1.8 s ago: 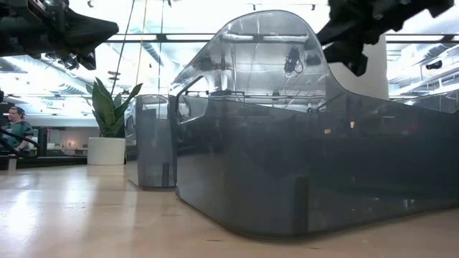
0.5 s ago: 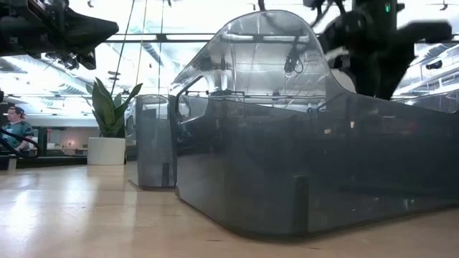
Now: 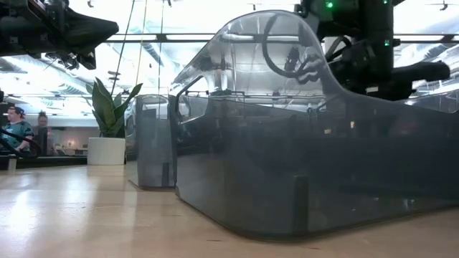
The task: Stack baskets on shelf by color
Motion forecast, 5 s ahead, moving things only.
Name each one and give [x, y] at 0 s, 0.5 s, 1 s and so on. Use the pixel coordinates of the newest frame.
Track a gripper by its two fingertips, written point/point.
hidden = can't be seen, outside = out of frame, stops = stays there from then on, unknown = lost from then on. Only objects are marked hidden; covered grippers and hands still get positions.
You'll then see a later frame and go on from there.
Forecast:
black slotted basket: hidden hidden hidden hidden hidden hidden hidden [361, 88] [314, 94] [314, 97] hidden
robot's right gripper: [378, 139]/[364, 137] [386, 151]/[370, 149] [388, 121]/[373, 121] [411, 138]/[390, 138] [417, 158]/[401, 157] [410, 146]/[408, 146] [391, 110]/[390, 110] [321, 67]/[320, 67] [295, 69]/[294, 69] [301, 86]/[301, 86] [317, 90]/[316, 90]

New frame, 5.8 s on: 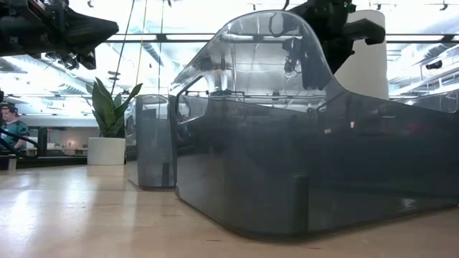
black slotted basket: hidden hidden hidden hidden hidden hidden [353, 80] [347, 109] [337, 100] [335, 98] hidden
robot's right gripper: [319, 90]/[311, 89] [385, 114]/[377, 115] [407, 127]/[397, 127] [408, 154]/[398, 149] [416, 156]/[412, 155] [432, 90]/[431, 90] [382, 66]/[381, 66] [375, 96]/[374, 96] [362, 86]/[361, 86] [354, 76]/[353, 77] [362, 112]/[362, 112]

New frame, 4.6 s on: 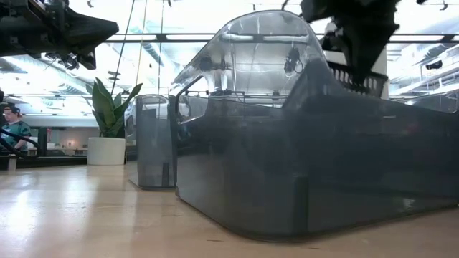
black slotted basket: [335, 97] hidden hidden hidden [325, 109] [303, 96] [301, 115] hidden hidden hidden hidden
robot's right gripper: [360, 84]/[358, 85] [357, 114]/[356, 114] [349, 103]/[345, 106] [347, 137]/[339, 136] [360, 159]/[357, 158] [312, 94]/[311, 94] [312, 122]/[311, 122] [313, 129]/[313, 129] [320, 119]/[317, 118] [339, 87]/[340, 92] [404, 57]/[403, 66]

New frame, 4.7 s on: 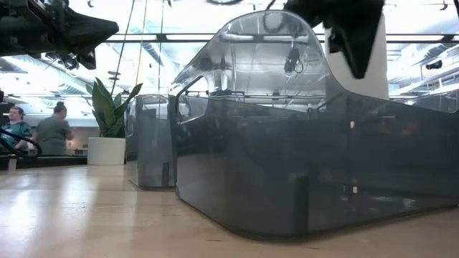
translucent gray bin: [314, 159] [314, 159] [314, 159] [314, 159] [308, 159] [320, 153] [337, 144] [354, 136] stops
translucent gray bin: [308, 129] [308, 129] [308, 129] [308, 129] [303, 129] [316, 120] [333, 110] [351, 99] [351, 102] stops
robot's right gripper: [362, 74]/[361, 81] [457, 49]/[454, 59] outside outside outside [372, 32]/[373, 33] [358, 71]/[359, 72] [375, 91]/[377, 92] [374, 58]/[388, 68] [268, 59]/[282, 69] [239, 107]/[258, 118]

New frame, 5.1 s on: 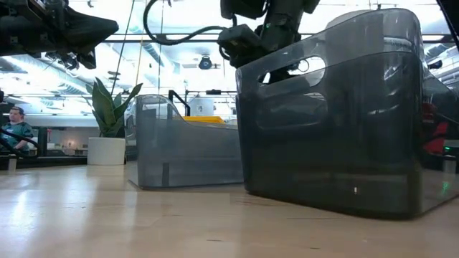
translucent gray bin: [208, 143] [208, 143] [208, 143] [208, 143] [209, 143] [215, 141] [219, 135] [265, 92] [311, 49] [348, 16] [355, 29]
robot's right gripper: [243, 109]/[263, 119] [259, 95]/[277, 102] [261, 125]/[281, 130] [255, 141]/[273, 145] [253, 143]/[269, 148] [265, 147]/[267, 148] [254, 141]/[254, 141] [270, 63]/[270, 63] [340, 39]/[340, 39] [372, 46]/[372, 46] [376, 81]/[376, 81]

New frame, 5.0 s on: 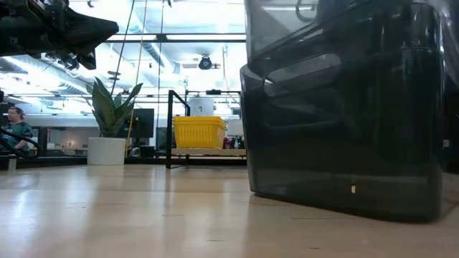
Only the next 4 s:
translucent gray bin: [351, 136] [380, 142] [368, 142] [356, 142] [344, 142] [326, 142] [308, 143] [301, 143] [301, 143]
translucent gray bin: [351, 102] [379, 110] [367, 112] [355, 113] [344, 115] [326, 116] [308, 118] [301, 118] [301, 118]
translucent gray bin: [355, 29] [377, 77] [365, 80] [354, 82] [343, 85] [325, 88] [308, 92] [301, 93] [301, 93]
robot's right gripper: [376, 81]/[376, 81] [343, 104]/[347, 106] [279, 92]/[286, 98] [272, 59]/[278, 67] [291, 38]/[295, 53] [322, 96]/[324, 97] [241, 96]/[245, 98] [232, 77]/[236, 83] [242, 48]/[247, 57]

